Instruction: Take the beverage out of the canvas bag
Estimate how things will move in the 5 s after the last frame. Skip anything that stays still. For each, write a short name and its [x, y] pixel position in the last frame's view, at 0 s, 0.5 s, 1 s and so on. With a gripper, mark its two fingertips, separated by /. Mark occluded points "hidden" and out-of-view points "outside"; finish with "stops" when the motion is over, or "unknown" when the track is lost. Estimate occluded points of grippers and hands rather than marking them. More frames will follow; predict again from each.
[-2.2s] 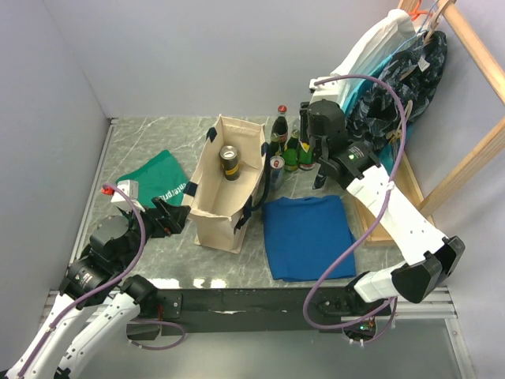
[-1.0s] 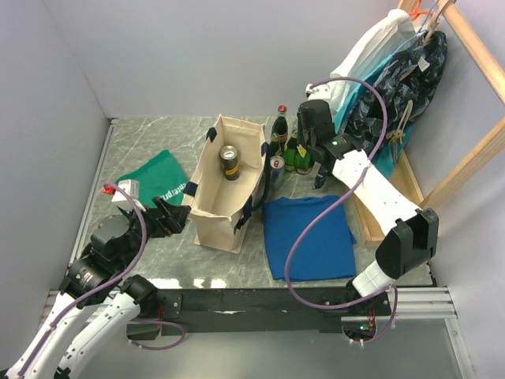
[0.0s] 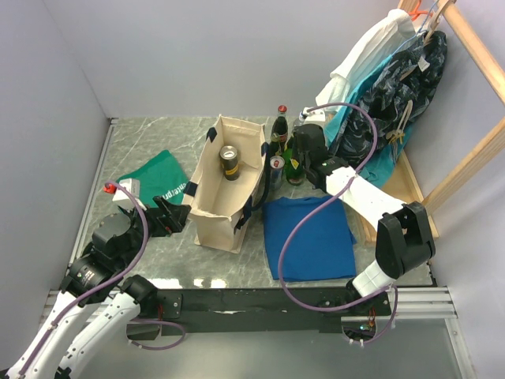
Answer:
robot's left gripper: [164, 208]/[188, 205] [164, 208]/[188, 205] [164, 208]/[188, 205] [164, 208]/[188, 205] [164, 208]/[188, 205] [164, 208]/[188, 205] [164, 208]/[188, 205] [166, 207]/[189, 206] [165, 206]/[188, 205] [165, 206]/[190, 203] [156, 188]/[183, 184]
robot's right gripper: [299, 145]/[307, 145] [297, 147]/[306, 147] [295, 147]/[303, 148] [292, 148]/[300, 148] [288, 147]/[304, 147] [289, 147]/[307, 148] [292, 133]/[311, 135] [277, 118]/[302, 115] [234, 136]/[256, 126] [228, 148]/[249, 138] [225, 150]/[245, 140]

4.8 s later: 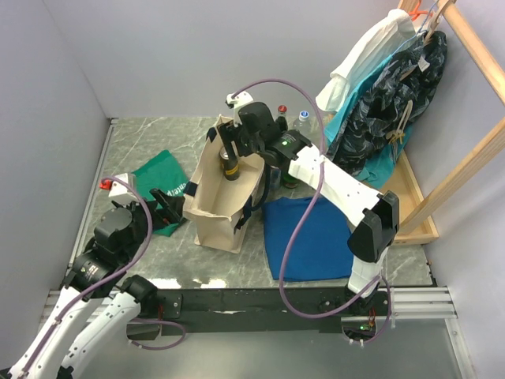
robot's left gripper: [156, 201]/[182, 196] [167, 175]/[195, 173] [158, 161]/[184, 159] [165, 160]/[189, 160] [166, 161]/[190, 161] [167, 161]/[191, 161] stops
robot's right gripper: [226, 149]/[247, 138] [222, 147]/[243, 137] [221, 149]/[242, 139] [220, 153]/[239, 143] [220, 158]/[239, 148] [219, 158]/[238, 148] [217, 160]/[237, 150] [218, 162]/[236, 152] [222, 160]/[236, 152] stops

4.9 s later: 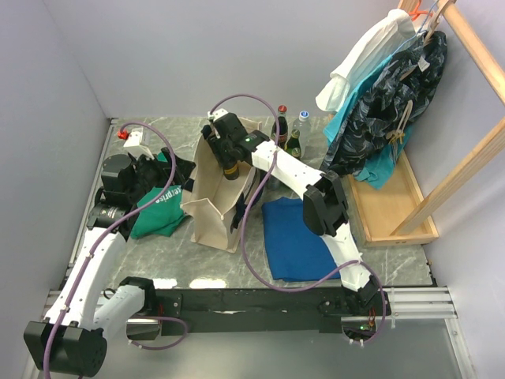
black and yellow can: [230, 163] [232, 161] [233, 156] [234, 149] [234, 146] [237, 140] [251, 137] [270, 137] [287, 132] hidden [311, 141]
robot's right gripper: [222, 160]/[236, 152] [224, 158]/[239, 151] [225, 155]/[240, 147] [228, 144]/[245, 136] [229, 143]/[246, 135] [230, 139]/[248, 130] [246, 130]/[265, 122] [264, 129]/[285, 122] [291, 119]/[313, 116] [308, 124]/[328, 123] [309, 134]/[327, 134]

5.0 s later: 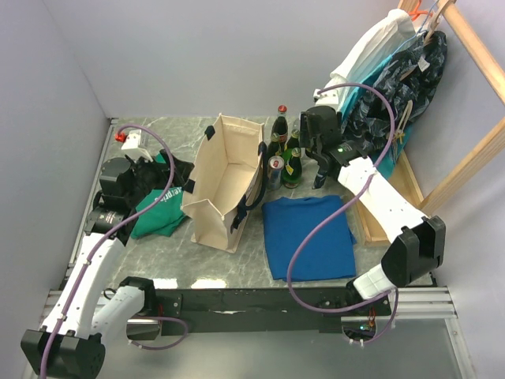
black and yellow can: [311, 141] [311, 146] [310, 151] [310, 150] [309, 153] [311, 156] stops
robot's right gripper: [309, 134]/[328, 134] [309, 137]/[326, 138] [305, 143]/[322, 143] [305, 141]/[322, 141] [304, 145]/[321, 145] stops

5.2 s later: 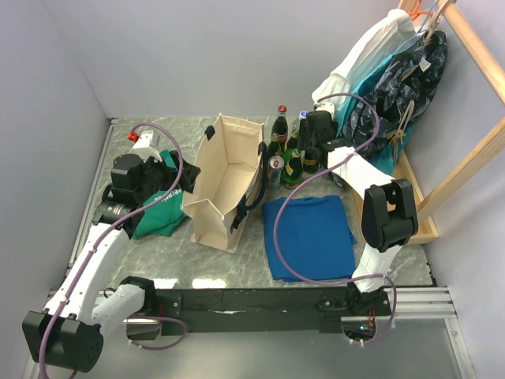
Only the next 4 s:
robot's left gripper: [175, 170]/[199, 169] [176, 170]/[199, 169] [176, 170]/[199, 169] [176, 170]/[200, 169] [173, 168]/[197, 168] [168, 165]/[192, 165] [159, 165]/[184, 164] [155, 172]/[182, 170] [153, 174]/[180, 171]
robot's right gripper: [305, 143]/[323, 144] [305, 143]/[324, 144] [307, 141]/[327, 143] [309, 135]/[330, 137] [305, 134]/[327, 135] [295, 137]/[318, 135] [286, 165]/[310, 159] [310, 168]/[338, 168] [325, 173]/[352, 178]

